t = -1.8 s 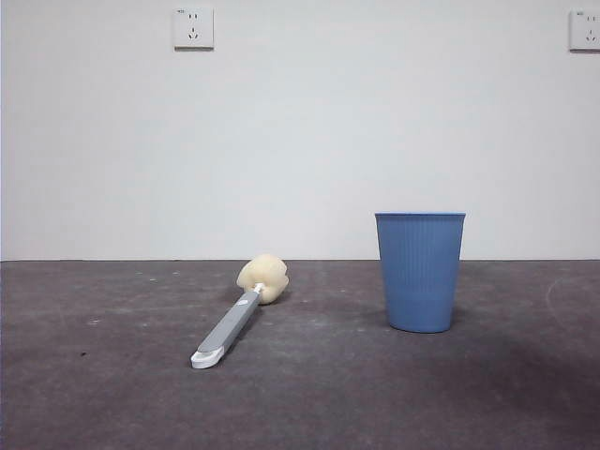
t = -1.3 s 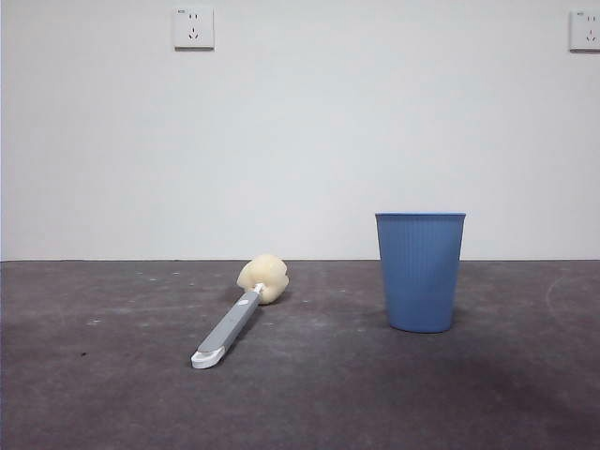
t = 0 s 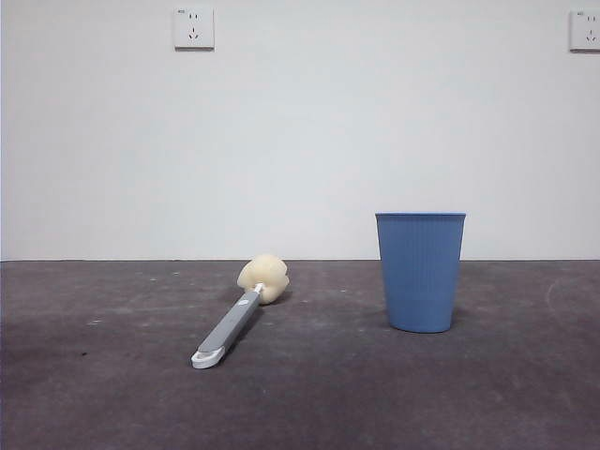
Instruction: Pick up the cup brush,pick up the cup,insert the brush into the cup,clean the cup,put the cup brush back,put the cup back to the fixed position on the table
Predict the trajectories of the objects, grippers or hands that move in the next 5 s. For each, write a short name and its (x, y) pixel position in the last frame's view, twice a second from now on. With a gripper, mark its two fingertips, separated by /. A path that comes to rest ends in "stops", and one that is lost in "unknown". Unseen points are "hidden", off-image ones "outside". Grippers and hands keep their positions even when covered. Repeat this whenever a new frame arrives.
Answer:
cup brush with grey handle and cream sponge head: (242, 309) (242, 309) (242, 309) (242, 309) (242, 309) (246, 311) (249, 282) (203, 94) (141, 20) (131, 14) (131, 15)
left gripper: outside outside (123, 205)/(205, 188) (177, 318)/(264, 326) (182, 338)/(250, 349) (196, 347)/(233, 356) (193, 308)/(216, 321) (132, 112)/(156, 125) (43, 26)/(59, 44) (27, 18)/(41, 36) (26, 19)/(39, 38)
right gripper: outside outside outside outside outside outside outside (481, 45)/(558, 127) (425, 203)/(516, 238) (396, 254)/(481, 271) (375, 276)/(450, 283)

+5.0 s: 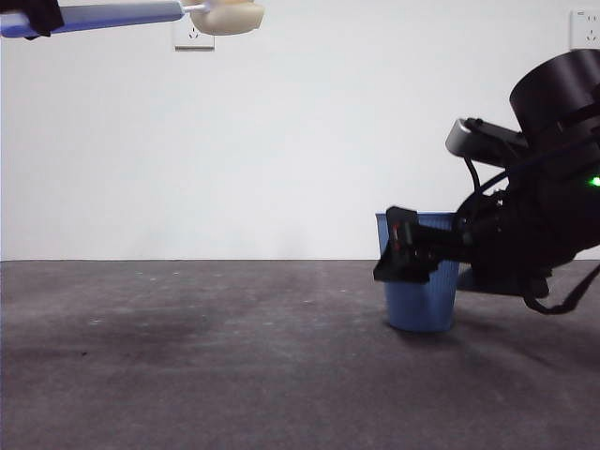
cup brush with grey handle and cream sponge head: (131, 15) (130, 29) (169, 106) (215, 157) (235, 190) (243, 221) (245, 221) (265, 219) (171, 173) (163, 222) (213, 296)
blue ribbed plastic cup: (420, 271) (421, 254) (470, 211) (492, 206) (470, 211) (445, 223) (450, 222) (444, 219) (481, 204) (492, 86) (493, 43)
left gripper: (26, 19)/(39, 37) (13, 33)/(26, 50) (2, 105)/(9, 121) (20, 152)/(24, 168) (47, 178)/(53, 197) (71, 200)/(82, 223) (54, 201)/(64, 222) (91, 209)/(108, 231) (4, 148)/(7, 168) (74, 237)/(90, 251) (161, 332)/(186, 342)
right gripper: (375, 277)/(450, 284) (381, 254)/(452, 261) (448, 239)/(490, 202) (493, 256)/(498, 185) (484, 266)/(470, 186) (466, 280)/(441, 194) (467, 277)/(444, 193) (461, 277)/(440, 192) (477, 256)/(485, 182) (454, 101)/(531, 79) (444, 41)/(541, 39)

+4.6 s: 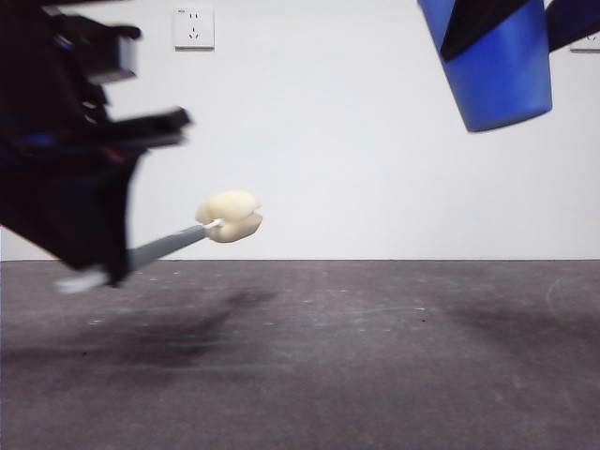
cup brush with grey handle and cream sponge head: (167, 244) (225, 310) stops
blue ribbed plastic cup: (489, 53) (493, 41) (461, 57) (417, 124) (392, 233) (406, 262) (409, 266) stops
left gripper: (97, 272)/(117, 285) (178, 348)/(204, 357) (156, 348)/(224, 341) (118, 277)/(208, 252) (64, 161)/(151, 123) (43, 150)/(130, 114) (41, 150)/(128, 115) (42, 153)/(120, 121) (50, 153)/(93, 138) (63, 140)/(74, 144) outside
right gripper: (444, 59)/(538, 51) (444, 37)/(541, 36) (414, 54)/(506, 60) (375, 125)/(456, 131) (356, 238)/(423, 238) (372, 269)/(436, 268) (381, 248)/(452, 249) (432, 158)/(515, 193) (505, 92)/(563, 142) (537, 114)/(550, 128) (540, 118)/(550, 127)

